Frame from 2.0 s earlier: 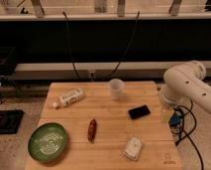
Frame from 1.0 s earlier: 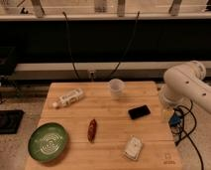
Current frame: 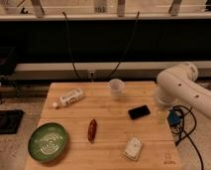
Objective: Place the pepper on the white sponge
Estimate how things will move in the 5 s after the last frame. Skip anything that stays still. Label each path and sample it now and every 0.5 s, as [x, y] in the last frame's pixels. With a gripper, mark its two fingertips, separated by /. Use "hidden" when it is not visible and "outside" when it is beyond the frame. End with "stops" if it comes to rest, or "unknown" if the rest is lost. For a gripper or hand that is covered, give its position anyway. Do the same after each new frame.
robot's right gripper: [155, 124]/[148, 100] [148, 125]/[139, 101] [137, 126]/[126, 104] [132, 127]/[119, 106] [127, 128]/[112, 109] [120, 131]/[105, 113] [116, 133]/[101, 116] [112, 134]/[96, 119] [109, 136]/[92, 121] [107, 137]/[89, 124] [105, 138]/[87, 126]

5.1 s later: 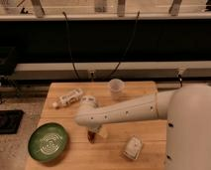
red pepper: [92, 131] [92, 131] [92, 131] [92, 130] [92, 129] [96, 128] [100, 127] [105, 125] [110, 124] [116, 123] [123, 125]
robot's right gripper: [104, 138]/[86, 126] [103, 138]/[84, 128] [101, 139]/[82, 130] [98, 138]/[84, 133] [92, 136]/[89, 135] [95, 135]/[93, 134] [97, 133]/[96, 132] [101, 131]/[100, 130] [107, 129]/[105, 128] [114, 129]/[112, 128] [120, 129]/[118, 128]

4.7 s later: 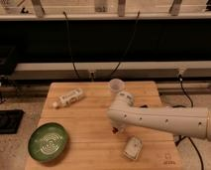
red pepper: [119, 123] [125, 126] [130, 128] [132, 129] [134, 130] [135, 131] [137, 131] stops
robot's right gripper: [116, 128]/[115, 127] [123, 131]/[121, 129] [126, 133]/[125, 132] [128, 135]/[127, 133] [130, 136]/[128, 134] [131, 137]/[130, 135] [133, 138]/[130, 136] [135, 140]/[128, 134] [137, 141]/[127, 134] [138, 142]/[126, 133] [136, 141]/[128, 135]

